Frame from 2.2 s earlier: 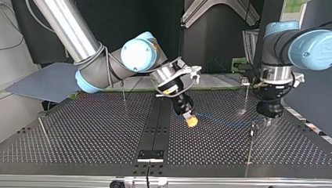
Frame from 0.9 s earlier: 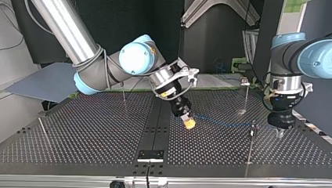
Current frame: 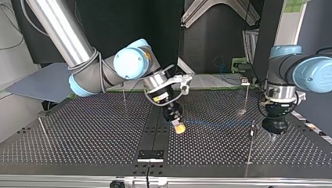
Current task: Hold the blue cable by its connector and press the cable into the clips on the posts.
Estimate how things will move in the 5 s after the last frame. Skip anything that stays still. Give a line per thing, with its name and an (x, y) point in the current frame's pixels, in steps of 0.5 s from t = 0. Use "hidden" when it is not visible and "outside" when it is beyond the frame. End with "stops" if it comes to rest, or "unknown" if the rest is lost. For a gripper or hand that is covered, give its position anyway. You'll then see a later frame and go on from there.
blue cable with connector: (243, 124) (242, 133) stops
robot's left gripper: (274, 140) (275, 146) (281, 147) (276, 145) (275, 141) (271, 132) (258, 121) (255, 107) (262, 112) (261, 111) (264, 112)
robot's right gripper: (181, 125) (176, 129) (174, 132) (176, 134) stops

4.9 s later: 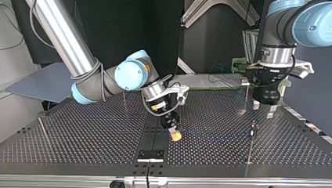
robot's left gripper: (263, 112) (263, 114) (259, 115) (257, 115) (255, 114) (243, 119) (237, 129) (232, 131) (232, 142) (236, 144) (230, 142)

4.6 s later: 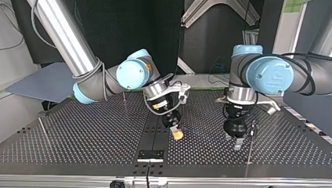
blue cable with connector: (243, 133) (243, 132) (242, 132) (242, 131) (241, 128) (238, 118) (235, 116) (232, 113) (231, 112) (229, 110) (228, 108)
robot's left gripper: (234, 143) (230, 142) (231, 140) (232, 139) (230, 136) (222, 129) (208, 113) (203, 101) (197, 97) (192, 85) (185, 82)
robot's right gripper: (179, 131) (179, 131) (180, 131) (180, 130) (179, 128) (176, 119) (169, 109) (163, 103) (157, 96) (151, 89) (146, 81)

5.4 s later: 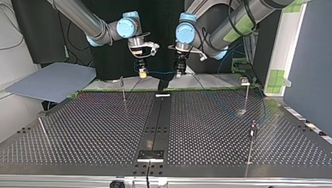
blue cable with connector: (227, 106) (225, 101) (221, 96) (217, 94) (214, 92) (211, 91) (209, 89) (211, 86) (211, 83) (211, 82) (209, 84)
robot's left gripper: (178, 76) (175, 72) (168, 69) (162, 64) (154, 65) (147, 64) (146, 61) (142, 65) (137, 73) (137, 75) (138, 76)
robot's right gripper: (144, 73) (138, 60) (130, 62) (122, 62) (114, 65) (110, 68) (108, 68) (107, 70) (105, 71) (104, 73) (102, 76)

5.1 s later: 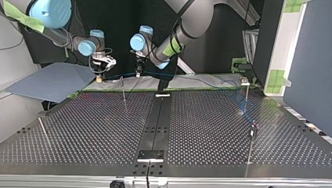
blue cable with connector: (209, 85) (207, 86) (203, 90) (204, 91) (205, 90) (205, 89) (205, 88) (205, 87) (205, 88) (205, 88) (203, 89)
robot's left gripper: (138, 76) (138, 77) (137, 78) (137, 76) (137, 79) (135, 76) (137, 77) (135, 77) (135, 78) (134, 80) (135, 84)

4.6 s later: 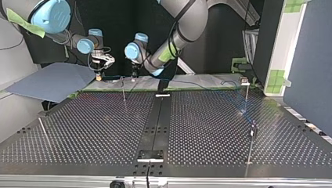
blue cable with connector: (204, 88) (202, 90) (201, 92) (199, 95) (198, 95) (197, 97) (197, 98) (197, 99) (198, 99) (201, 91) (201, 91)
robot's left gripper: (134, 81) (135, 84) (136, 86) (138, 89) (140, 92) (141, 93) (142, 93) (144, 97) (144, 91) (138, 85) (131, 69)
robot's right gripper: (101, 77) (100, 79) (99, 80) (99, 82) (97, 85) (95, 87) stops

